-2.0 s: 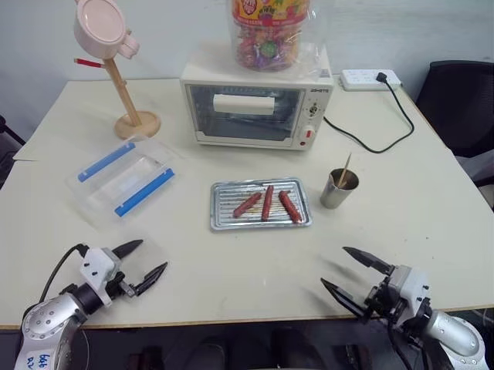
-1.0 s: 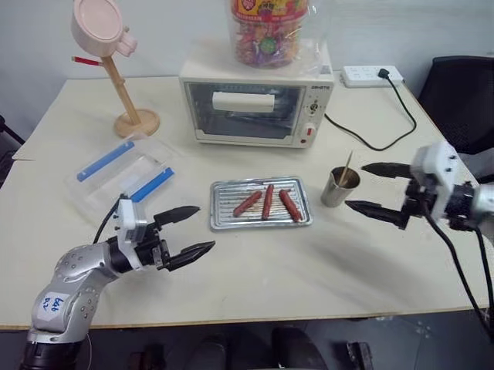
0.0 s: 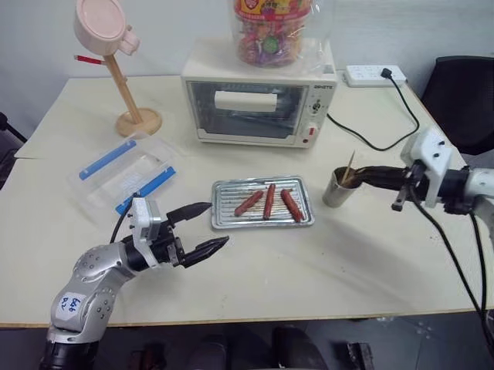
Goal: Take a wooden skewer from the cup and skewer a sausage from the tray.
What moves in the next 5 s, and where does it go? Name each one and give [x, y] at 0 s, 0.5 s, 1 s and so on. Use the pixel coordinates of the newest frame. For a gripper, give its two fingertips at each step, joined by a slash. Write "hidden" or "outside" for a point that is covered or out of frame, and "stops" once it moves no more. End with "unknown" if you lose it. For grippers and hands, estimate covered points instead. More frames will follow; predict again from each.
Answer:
wooden skewer: [346, 174] [361, 140] [266, 179] [262, 185] [246, 186] [160, 228] [165, 224] stops
left gripper: [212, 204]/[229, 237] [233, 197]/[246, 231] [259, 176]/[268, 209] [259, 184]/[263, 197] [243, 187]/[248, 194] [161, 227]/[165, 230] [168, 221]/[172, 224] stops
right gripper: [356, 170]/[354, 177] [390, 119]/[388, 124] [296, 160]/[294, 164] [290, 167]/[288, 171] [299, 176]/[296, 184] [357, 233]/[341, 261] [310, 194]/[293, 224] [294, 199]/[279, 216] [293, 202]/[283, 215] [293, 202]/[286, 210] [297, 200]/[290, 208]

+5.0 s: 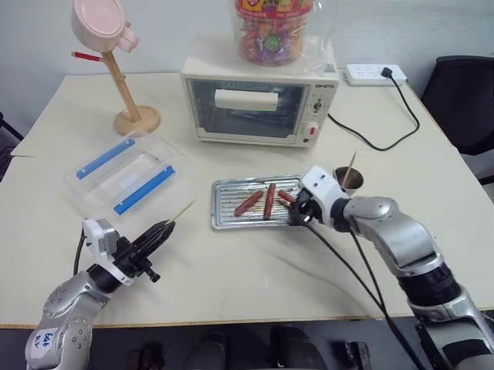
wooden skewer: [167, 224] [196, 236] [220, 245] [222, 246] [224, 247] [218, 248] [211, 247] [217, 248] [218, 249] [217, 247] [225, 246]
red sausage: [293, 203] [289, 225] [286, 242] stops
left gripper: [171, 220]/[175, 224] [199, 233]/[202, 238] [222, 243]/[224, 249] [223, 244]/[226, 250] [225, 245]/[227, 251] [220, 246]/[222, 252] [212, 245]/[214, 251] [219, 246]/[221, 252] [220, 247]/[222, 253] [218, 244]/[220, 251] [225, 244]/[228, 250]
right gripper: [297, 200]/[290, 208] [289, 221]/[286, 230] [283, 237]/[283, 247] [279, 238]/[280, 248] [276, 238]/[276, 248] [278, 237]/[278, 248] [281, 237]/[281, 248] [280, 237]/[280, 247] [279, 237]/[279, 247] [282, 239]/[282, 249] [278, 237]/[278, 247]

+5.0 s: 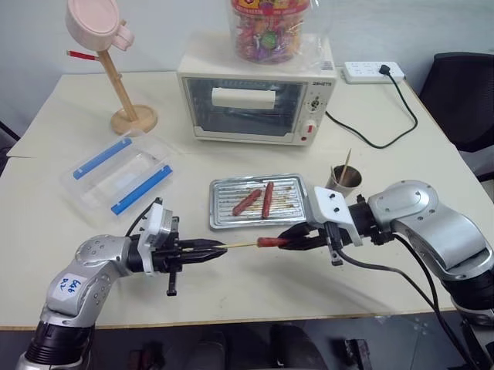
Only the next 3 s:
wooden skewer: [225, 246] [234, 245] [224, 236] [158, 195] [117, 166] [117, 187] [118, 200]
red sausage: [282, 242] [274, 241] [259, 229] [191, 178] [149, 148] [148, 168] [149, 180]
left gripper: [225, 244]/[228, 250] [235, 242]/[237, 249] [224, 233]/[226, 239] [158, 194]/[161, 200] [120, 165]/[124, 170] [110, 164]/[120, 176] [119, 182]/[126, 203]
right gripper: [278, 237]/[278, 247] [269, 236]/[269, 249] [270, 227]/[271, 249] [300, 187]/[293, 232] [318, 182]/[302, 231] [317, 190]/[302, 238] [319, 206]/[308, 251]

